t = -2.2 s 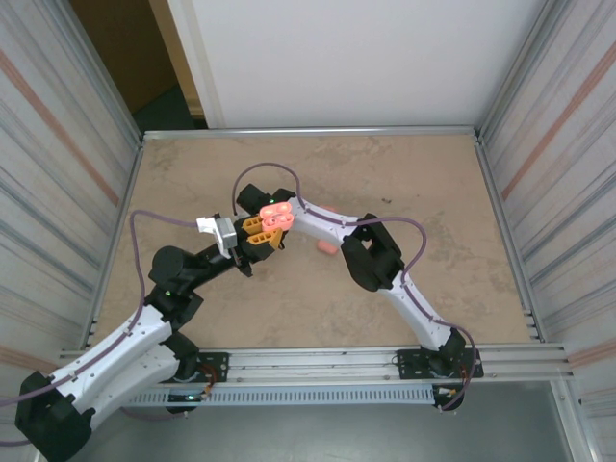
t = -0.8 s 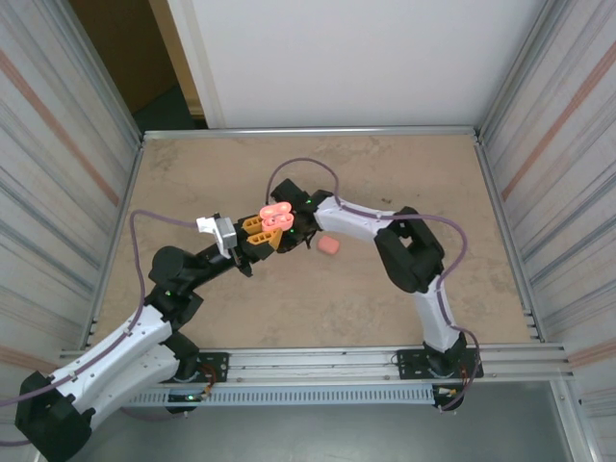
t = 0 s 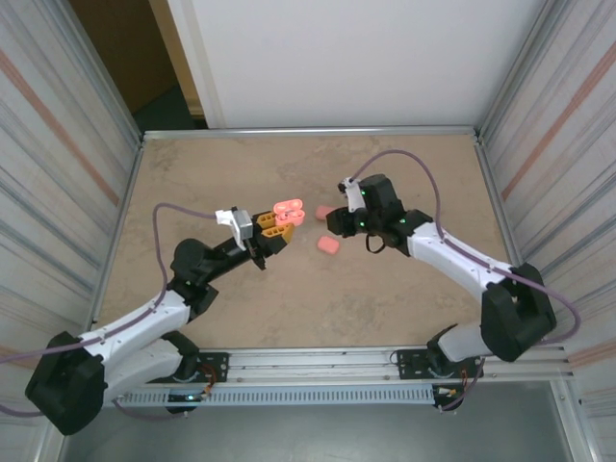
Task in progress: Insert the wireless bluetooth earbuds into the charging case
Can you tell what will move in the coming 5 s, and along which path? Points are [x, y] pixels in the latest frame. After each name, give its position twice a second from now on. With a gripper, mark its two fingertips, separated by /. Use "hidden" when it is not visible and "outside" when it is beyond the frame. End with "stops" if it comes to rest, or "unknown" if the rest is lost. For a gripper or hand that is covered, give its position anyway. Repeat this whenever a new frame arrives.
pink charging case: [289, 214] [295, 213] [299, 213] stops
pink earbud: hidden hidden hidden [327, 201] [312, 200] [312, 203] [308, 205] [306, 207] [305, 211] stops
robot's left gripper: [289, 219]/[292, 226] [295, 218]/[298, 224] [300, 218]/[303, 224] [301, 219]/[304, 225] stops
robot's right gripper: [327, 219]/[334, 217] [354, 212]/[360, 210] [362, 208]/[368, 206] [327, 204]/[334, 199] [309, 203]/[316, 198] [310, 205]/[318, 200] [310, 206]/[317, 201] [309, 207]/[316, 202] [306, 212]/[315, 206] [303, 215]/[317, 206] [307, 207]/[328, 193]

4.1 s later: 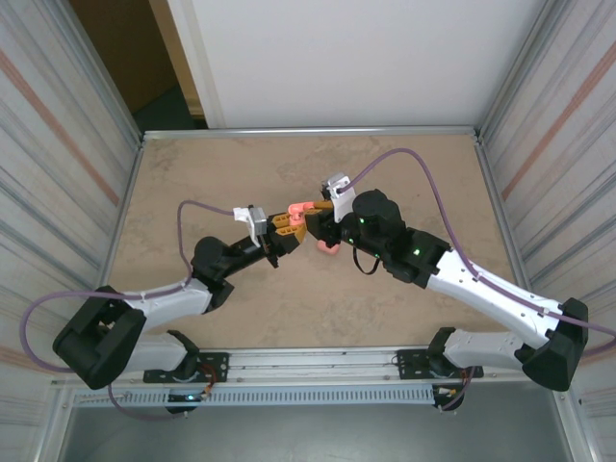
pink charging case: [302, 215] [303, 215] [303, 215] [304, 215] [307, 214] [309, 214] [310, 214] [311, 214] [309, 216] [308, 218] [292, 224]
robot's left gripper: [303, 221]/[305, 227] [303, 222]/[306, 227] [304, 222]/[306, 228] [304, 221]/[306, 227] [307, 219]/[308, 226] [310, 220]/[311, 226] [311, 220]/[312, 226] [312, 220]/[314, 226] [312, 220]/[314, 226] [311, 218]/[313, 224] [291, 225]/[294, 228]
robot's right gripper: [306, 212]/[315, 206] [303, 215]/[318, 204] [311, 204]/[335, 189] [340, 202]/[361, 191] [326, 210]/[336, 199] [313, 217]/[319, 204] [311, 219]/[317, 205] [311, 220]/[317, 205] [314, 221]/[320, 204] [320, 219]/[328, 202] [352, 208]/[370, 204]

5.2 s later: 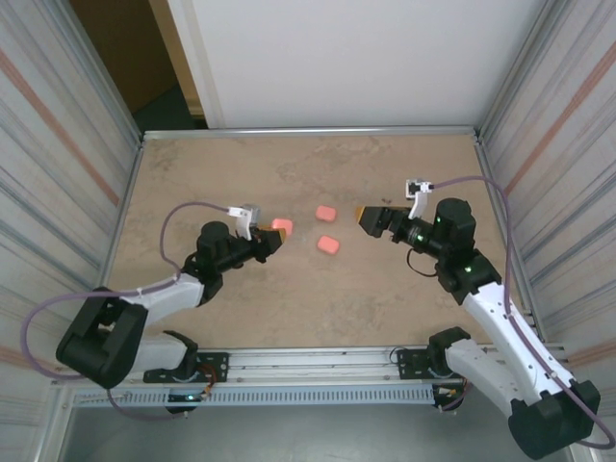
pink charging case: [282, 227] [286, 229] [290, 231] [294, 232] [297, 234] stops
robot's left gripper: [281, 231]/[285, 232] [287, 233]/[290, 232] [292, 234]/[296, 234] [291, 236]/[297, 235] [283, 236]/[295, 234] [253, 216]/[273, 217] [195, 220]/[229, 217] [166, 232]/[202, 224] [161, 230]/[197, 224] [172, 228]/[207, 227] [178, 223]/[213, 223]
robot's right gripper: [359, 209]/[379, 209] [367, 216]/[390, 217] [372, 218]/[396, 221] [373, 219]/[397, 223] [376, 217]/[400, 222] [400, 209]/[426, 217] [421, 213]/[452, 223] [418, 220]/[450, 225] [407, 219]/[439, 219] [409, 211]/[440, 212] [409, 212]/[440, 214]

